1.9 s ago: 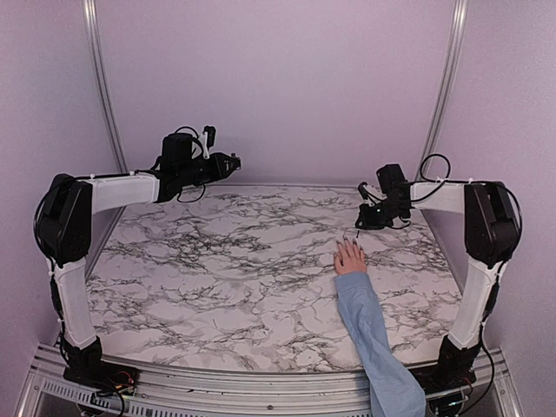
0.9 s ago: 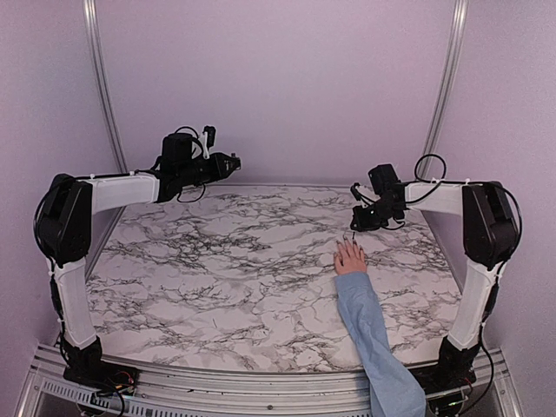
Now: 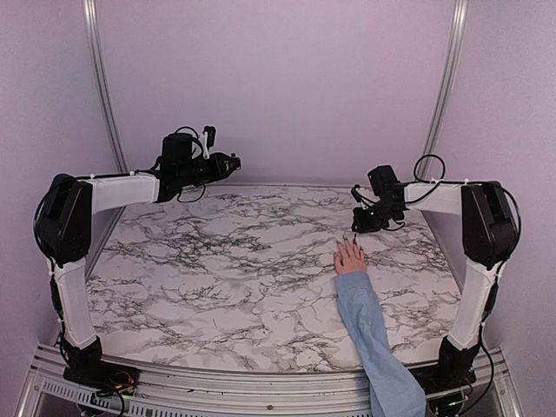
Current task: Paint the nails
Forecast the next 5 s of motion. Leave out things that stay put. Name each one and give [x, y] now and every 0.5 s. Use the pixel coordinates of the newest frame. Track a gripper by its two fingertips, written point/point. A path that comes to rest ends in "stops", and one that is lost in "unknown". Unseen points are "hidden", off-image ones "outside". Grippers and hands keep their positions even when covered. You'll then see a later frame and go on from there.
red nail polish bottle: [234, 162] [234, 163] [234, 164] [234, 164] [234, 164] [233, 165] [233, 169] [233, 171] [235, 182] [250, 199] [262, 208]
white nail polish brush cap: [356, 228] [355, 229] [354, 230] [354, 229] [354, 227] [356, 221] [360, 207] [356, 179] [315, 164] [285, 160] [272, 168]
robot's left gripper: [233, 165]/[237, 163] [233, 166]/[237, 164] [234, 167]/[238, 166] [234, 167]/[238, 166] [233, 167]/[237, 166] [233, 167]/[237, 166] [233, 171]/[237, 170] [234, 171]/[238, 172] [233, 179]/[236, 183] [252, 199]/[255, 205] [266, 210]/[269, 216]
robot's right gripper: [353, 229]/[357, 229] [353, 233]/[356, 232] [352, 232]/[356, 232] [352, 231]/[355, 231] [352, 230]/[356, 229] [353, 225]/[357, 225] [357, 209]/[360, 209] [354, 179]/[358, 179] [313, 160]/[316, 159] [281, 151]/[282, 148] [272, 165]/[273, 162]

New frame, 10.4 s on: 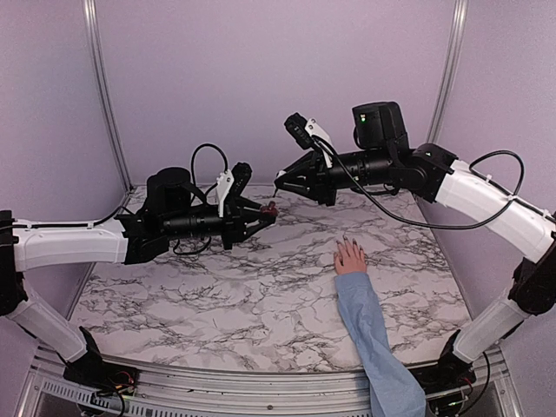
red nail polish bottle: [269, 212] [270, 211] [272, 209] [273, 206] [273, 204] [273, 202] [273, 193] [277, 184] stops
white nail polish brush cap: [279, 183] [279, 187] [279, 190] [278, 192] [277, 192] [277, 191] [276, 182] [280, 170] stops
robot's left gripper: [271, 213]/[274, 219] [272, 210]/[275, 215] [274, 210]/[277, 216] [275, 208]/[278, 214] [276, 205]/[278, 211] [276, 202]/[278, 208] [276, 191]/[279, 196] [280, 178]/[280, 183] [286, 185]/[285, 189] stops
robot's right gripper: [277, 184]/[279, 179] [276, 189]/[278, 184] [276, 189]/[278, 185] [276, 192]/[278, 188] [274, 195]/[276, 191] [273, 192]/[275, 187] [269, 192]/[277, 176] [283, 153]/[284, 139] [281, 158]/[278, 147] [278, 158]/[277, 154] [276, 161]/[276, 157]

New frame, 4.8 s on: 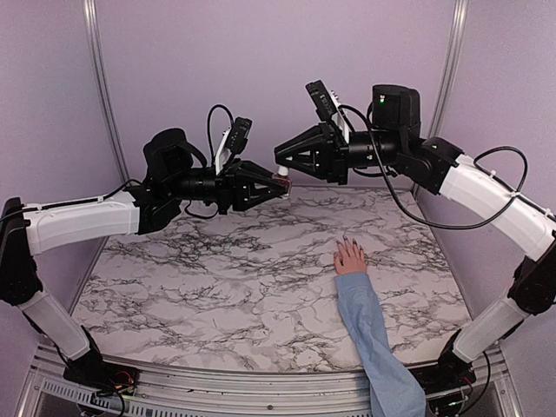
red nail polish bottle: [281, 185] [278, 183] [274, 180] [267, 183] [268, 187] [269, 189] [270, 186] [271, 176] [269, 180] [270, 182] [274, 183]
white nail polish brush cap: [284, 169] [280, 169] [275, 167] [268, 169] [270, 172] [270, 174] [271, 170] [272, 162] [270, 167] [271, 169] [276, 169]
robot's left gripper: [285, 184]/[284, 188] [283, 186]/[283, 190] [276, 179]/[280, 182] [267, 179]/[269, 182] [272, 188]/[271, 191] [272, 190]/[271, 193] [273, 187]/[272, 190] [274, 171]/[276, 174] [268, 177]/[274, 179] [270, 179]/[277, 182] [267, 171]/[271, 174]
robot's right gripper: [276, 159]/[276, 155] [272, 164]/[273, 160] [267, 159]/[270, 156] [264, 171]/[271, 159] [268, 175]/[268, 166] [268, 174]/[268, 170] [268, 173]/[268, 170] [268, 157]/[270, 155] [265, 164]/[268, 163] [266, 167]/[272, 166] [281, 161]/[291, 154]

